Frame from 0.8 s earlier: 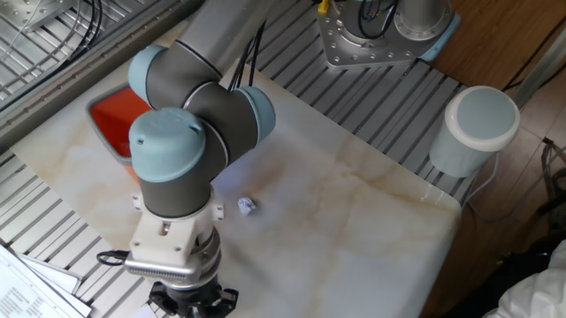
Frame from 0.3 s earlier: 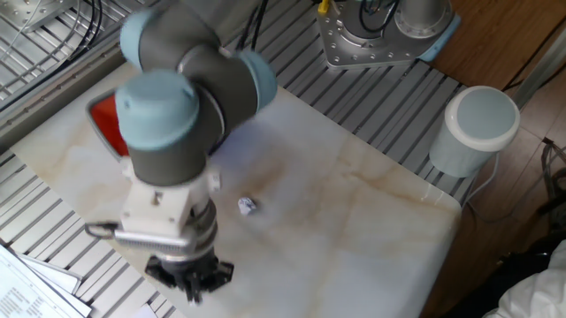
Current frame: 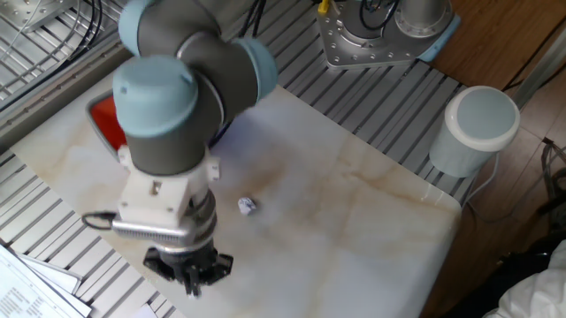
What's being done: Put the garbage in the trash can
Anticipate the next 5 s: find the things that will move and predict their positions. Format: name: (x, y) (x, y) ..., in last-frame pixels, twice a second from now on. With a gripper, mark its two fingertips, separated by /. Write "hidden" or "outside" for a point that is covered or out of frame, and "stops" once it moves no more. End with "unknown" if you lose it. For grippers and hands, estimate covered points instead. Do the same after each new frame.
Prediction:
crumpled white paper ball: (194, 290) (176, 240) (172, 220) (163, 187) (157, 164) (149, 138) (136, 124) (156, 147) hidden hidden hidden
gripper: (197, 292)/(196, 292) (184, 260)/(183, 260) (175, 218)/(174, 217) (166, 184)/(165, 184) (162, 169)/(162, 169) (154, 143)/(153, 143) (158, 123)/(116, 118) (157, 131)/(111, 128) (166, 151)/(154, 151) (203, 167)/(165, 161) (224, 175)/(185, 167)

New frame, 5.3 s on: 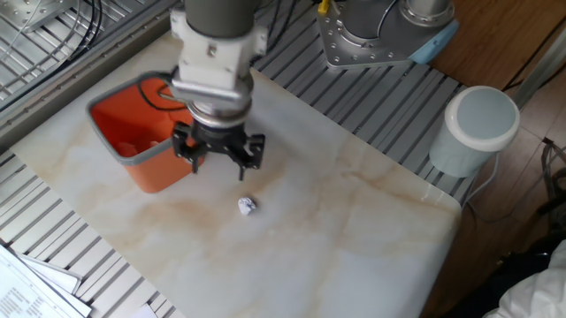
crumpled white paper ball: (247, 206) (247, 206) (247, 206) (247, 206) (248, 207) (238, 192) (228, 177) (207, 149) (181, 118) (166, 123) (159, 135)
gripper: (242, 177)/(200, 171) (255, 186)/(216, 180) (259, 205)/(222, 199) (264, 214)/(230, 207) (250, 210)/(249, 210) (245, 187)/(244, 187) (228, 176)/(228, 176) (209, 128)/(208, 128) (179, 111)/(178, 111) (166, 113)/(138, 112) (182, 111)/(130, 112)

